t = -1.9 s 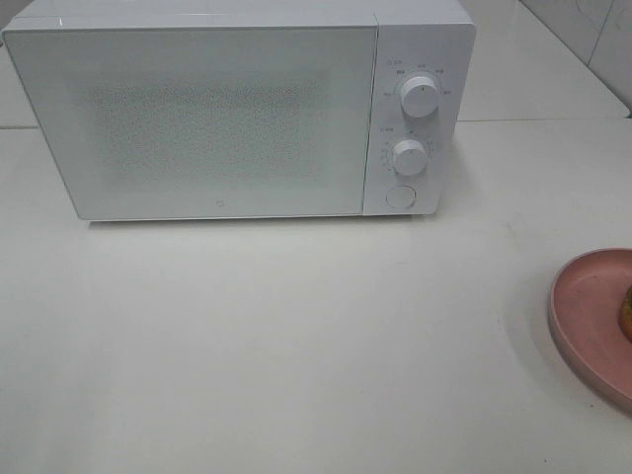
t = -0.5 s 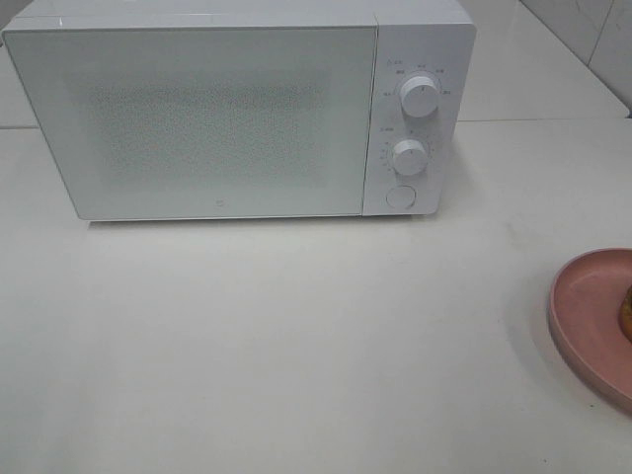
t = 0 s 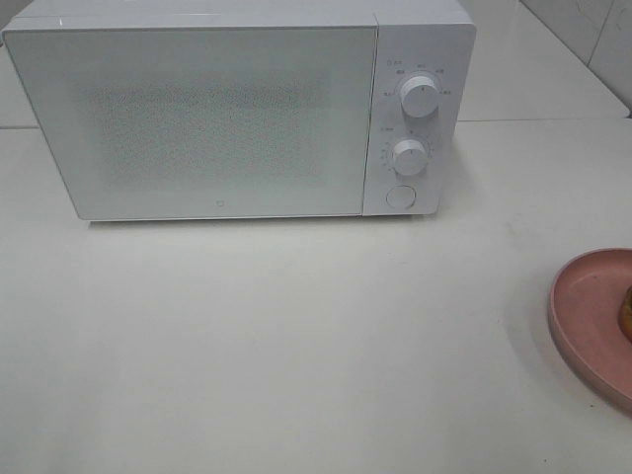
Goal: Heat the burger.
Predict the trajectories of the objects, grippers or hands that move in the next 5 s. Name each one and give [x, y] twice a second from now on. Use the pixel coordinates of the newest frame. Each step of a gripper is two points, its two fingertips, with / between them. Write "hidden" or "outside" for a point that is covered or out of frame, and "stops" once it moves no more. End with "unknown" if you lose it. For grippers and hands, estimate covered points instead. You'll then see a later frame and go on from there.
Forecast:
black robot gripper: outside outside outside outside [575, 148]/[584, 146] [523, 164]/[532, 161] [452, 199]/[461, 197] [437, 194]/[446, 191] [453, 194]/[457, 197] [468, 195]/[468, 203] [457, 227]/[456, 236]

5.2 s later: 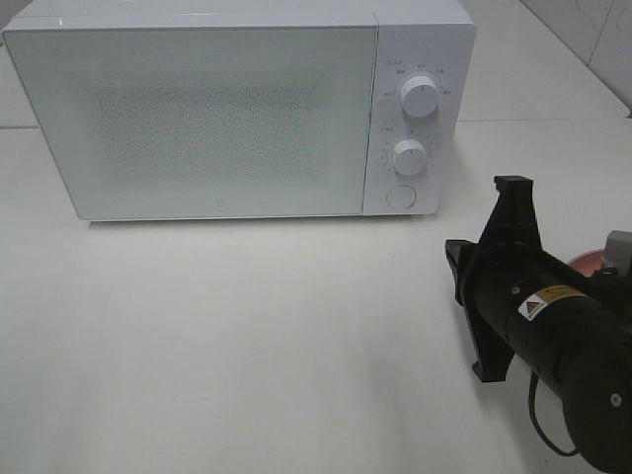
white microwave door: [202, 123] [202, 123] [202, 123] [202, 123] [202, 123] [202, 123] [202, 123] [202, 125] [184, 151] [131, 209] [75, 243]
black robot gripper: [450, 243]/[449, 252] [434, 227]/[433, 236] [419, 211]/[418, 219] [393, 198]/[392, 205] [404, 192]/[403, 199] [398, 196]/[397, 203] [397, 191]/[396, 199] [395, 189]/[394, 197] [394, 189]/[393, 197] stops

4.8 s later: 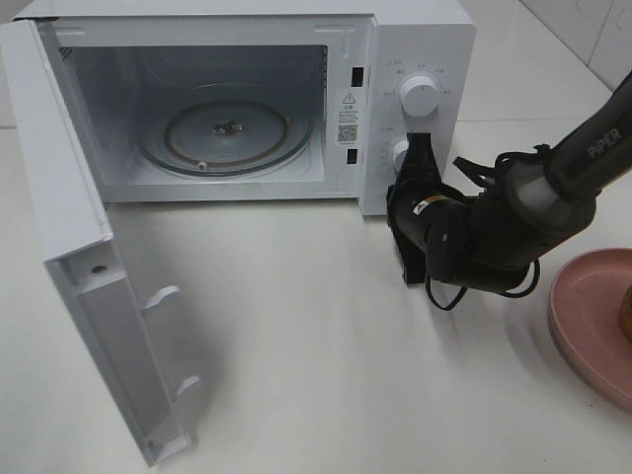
white microwave door: [91, 237] [51, 253] stops
black robot gripper: [393, 189]/[392, 197] [388, 182]/[387, 190] [401, 199]/[401, 207] [408, 230]/[410, 238] [420, 294]/[437, 300] [472, 352]/[508, 359] [528, 367]/[569, 380] [570, 342]/[610, 348] [554, 326]/[609, 320] [536, 348]/[617, 333] [526, 359]/[610, 342]

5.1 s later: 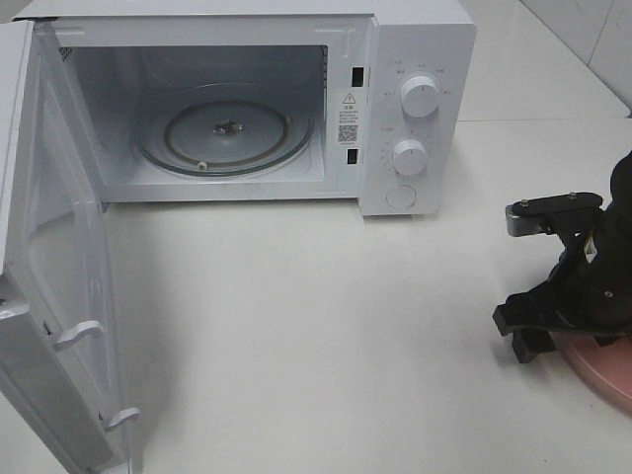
pink plate: [630, 333] [630, 333] [630, 332] [630, 330] [630, 326] [630, 321] [630, 318] hidden hidden [630, 311] [579, 318]
burger: hidden hidden hidden hidden hidden hidden hidden hidden hidden [630, 265] [577, 262]
black robot gripper: [524, 358]/[606, 343] [527, 357]/[601, 343] [540, 358]/[586, 349] [557, 355]/[586, 346] [576, 355]/[591, 346] [587, 357]/[601, 347] [591, 365]/[605, 352] [605, 369]/[616, 353] [618, 360]/[626, 339] [628, 350]/[630, 324] [605, 340]/[612, 314]

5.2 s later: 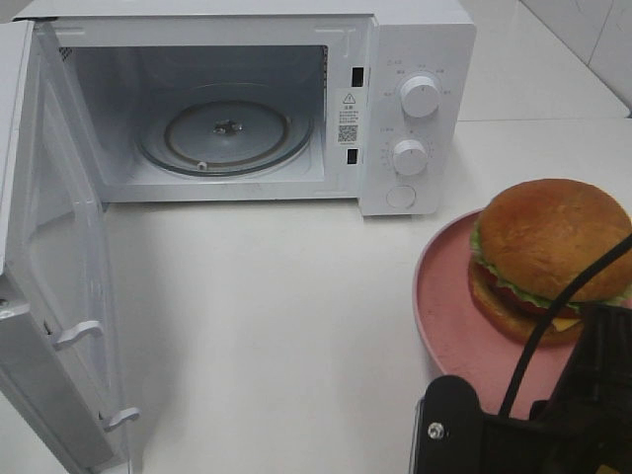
pink plate: [553, 321] [486, 323] [411, 325] [363, 301] [363, 282] [363, 271] [341, 246] [312, 219] [285, 207] [259, 195] [244, 181]
burger: [550, 261] [475, 259] [393, 261] [341, 245] [336, 235] [335, 227] [316, 203] [289, 176] [265, 166] [241, 155] [229, 141]
black robot gripper: [592, 336]/[602, 310] [536, 332]/[541, 308] [468, 333]/[469, 310] [421, 305]/[418, 282] [418, 272]/[416, 250] [421, 244]/[418, 223] [399, 208]/[396, 189] [364, 177]/[362, 158] [335, 169]/[332, 151] [306, 160]/[303, 142] [284, 145]/[281, 128]

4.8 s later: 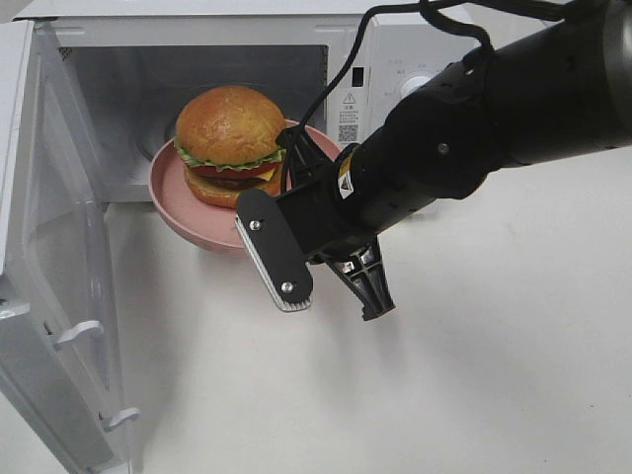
pink plate: [248, 186] [238, 173] [229, 161] [222, 148] [228, 130] [234, 119] [234, 122] [227, 127] stops
burger: [232, 146] [224, 133] [217, 121] [212, 108] [218, 92] [223, 83] [223, 86] [217, 91] stops
black robot gripper: [290, 150]/[287, 133] [273, 137]/[271, 120] [256, 125]/[254, 107] [243, 111]/[241, 94] [243, 96]/[241, 80] [243, 85]/[241, 69] [243, 83]/[241, 65] [241, 88]/[238, 60] [246, 100]/[242, 57] [258, 113]/[256, 60] [275, 129]/[273, 66]

